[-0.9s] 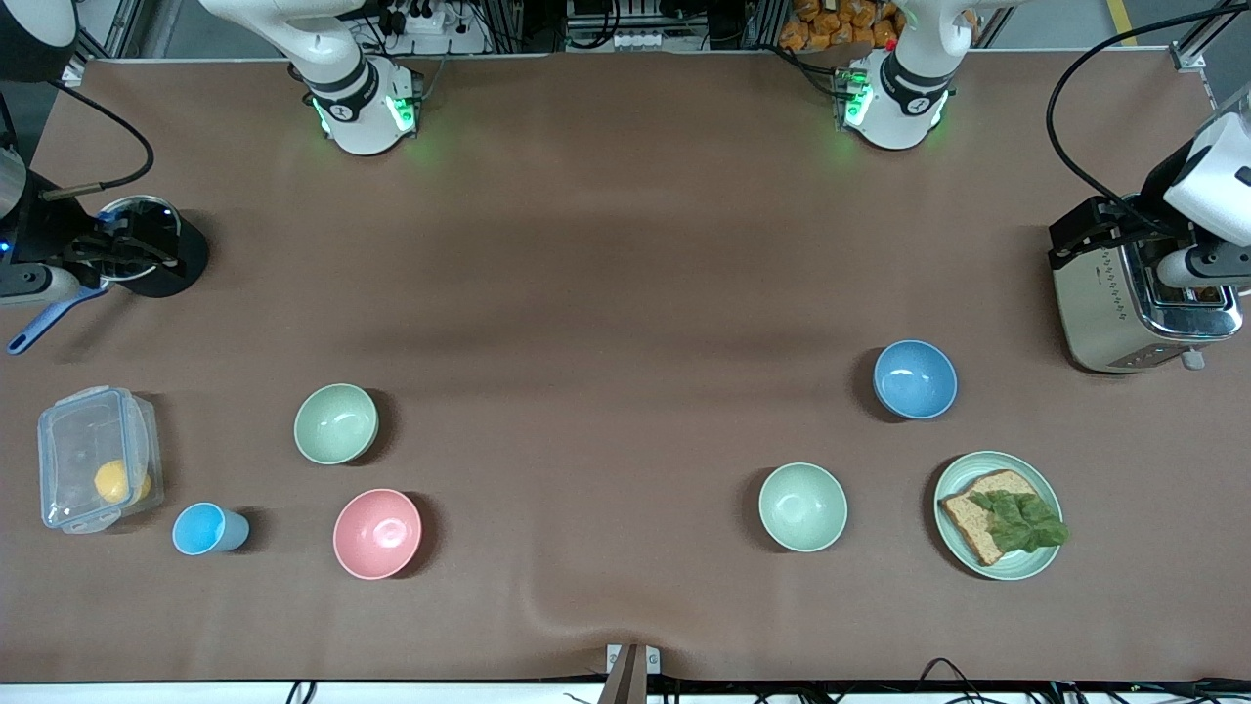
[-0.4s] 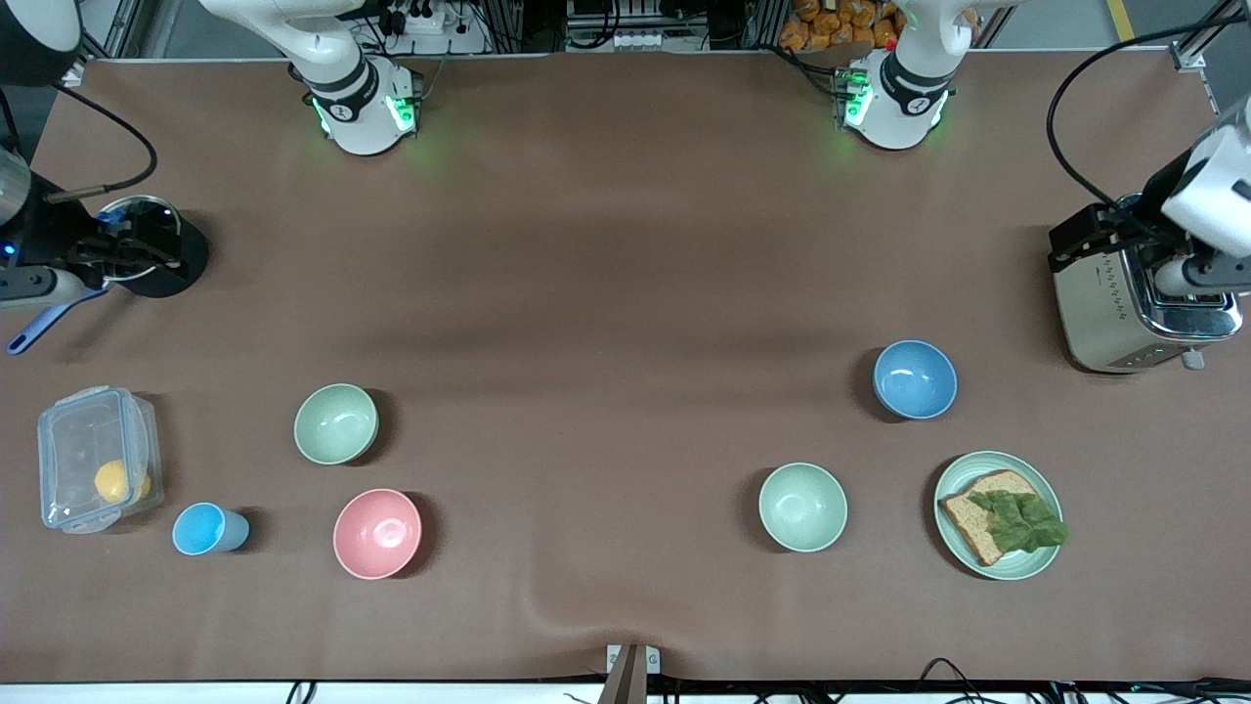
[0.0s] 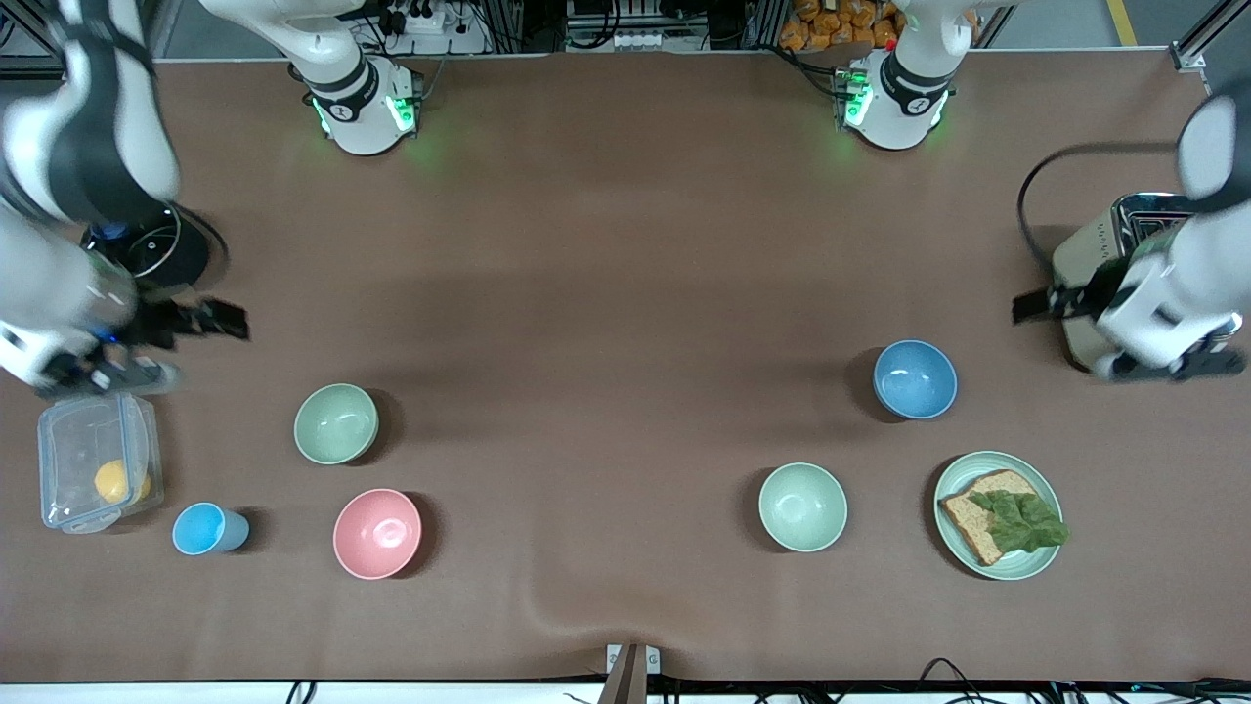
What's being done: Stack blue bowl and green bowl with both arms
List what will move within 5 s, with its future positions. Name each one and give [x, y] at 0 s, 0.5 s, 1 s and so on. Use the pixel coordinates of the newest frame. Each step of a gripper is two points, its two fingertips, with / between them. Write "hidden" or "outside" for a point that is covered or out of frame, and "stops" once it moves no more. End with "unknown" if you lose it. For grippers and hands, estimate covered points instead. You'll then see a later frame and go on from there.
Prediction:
green bowl: [336, 424] [336, 424] [339, 423] [347, 419] [419, 408] [551, 393] [604, 383] stops
blue bowl: [915, 379] [915, 379] [915, 379] [915, 379] [915, 379] [913, 379] [909, 377] [871, 373] [769, 362] [653, 363] [615, 378]
robot's left gripper: [1016, 319]/[1086, 314] [953, 375]/[1010, 370] [937, 375]/[988, 369] [936, 373]/[969, 369] [937, 373]/[960, 370] [946, 372]/[948, 372] [956, 378]/[959, 378] [918, 373]/[920, 373] [806, 352]/[808, 351] [688, 349]/[691, 348] [646, 365]/[648, 364]
robot's right gripper: [178, 344]/[246, 335] [261, 422]/[315, 413] [288, 426]/[331, 420] [313, 426]/[319, 425] [376, 410]/[379, 410] [530, 388]/[533, 389] [564, 379]/[576, 381] [502, 383]/[546, 405] [508, 384]/[536, 425] [527, 386]/[551, 429] [529, 390]/[552, 434]

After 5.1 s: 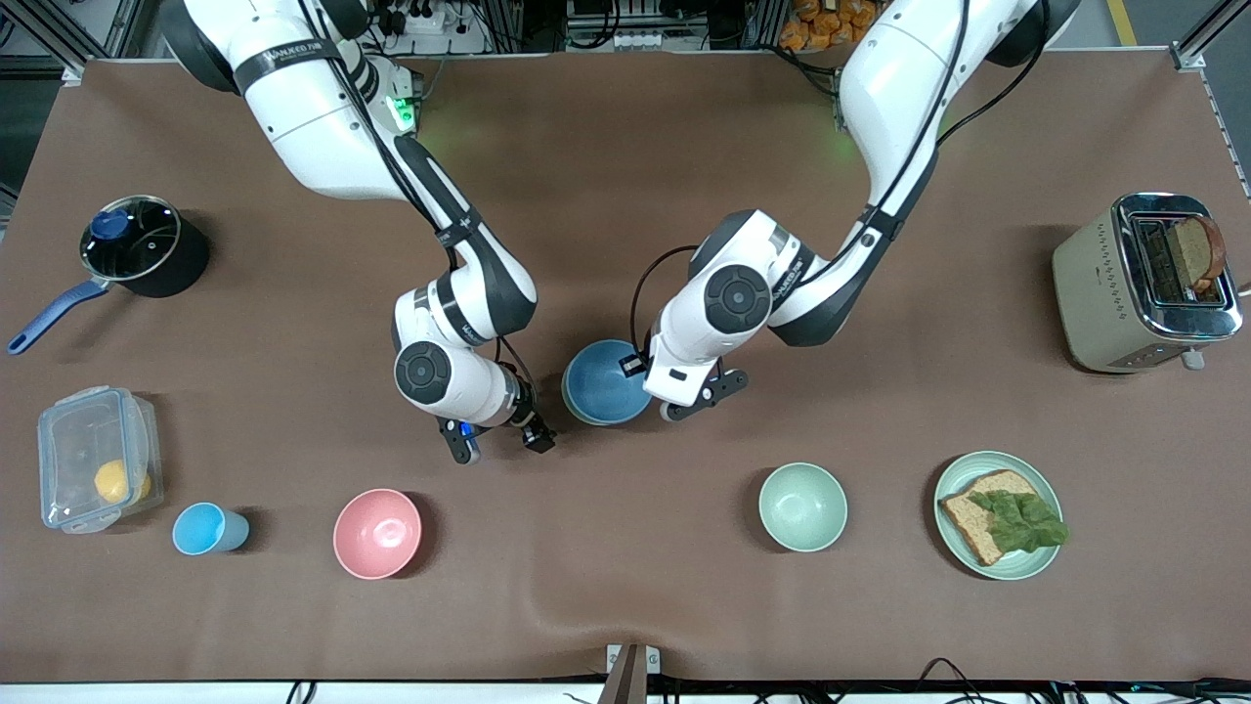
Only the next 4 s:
robot's left gripper: [644, 364]/[646, 364] [634, 364]/[636, 363] [635, 366]/[637, 365] [631, 366]/[637, 363] [612, 382]/[652, 363] [690, 421]/[741, 392] [867, 375]/[929, 346] [982, 320]/[1057, 305] [1029, 278]/[1111, 268]
robot's right gripper: [529, 391]/[552, 435] [529, 393]/[552, 437] [530, 394]/[552, 438] [530, 394]/[552, 438] [538, 394]/[561, 437] [516, 411]/[541, 455] [443, 413]/[484, 444] [303, 391]/[358, 396] [212, 331]/[279, 324]

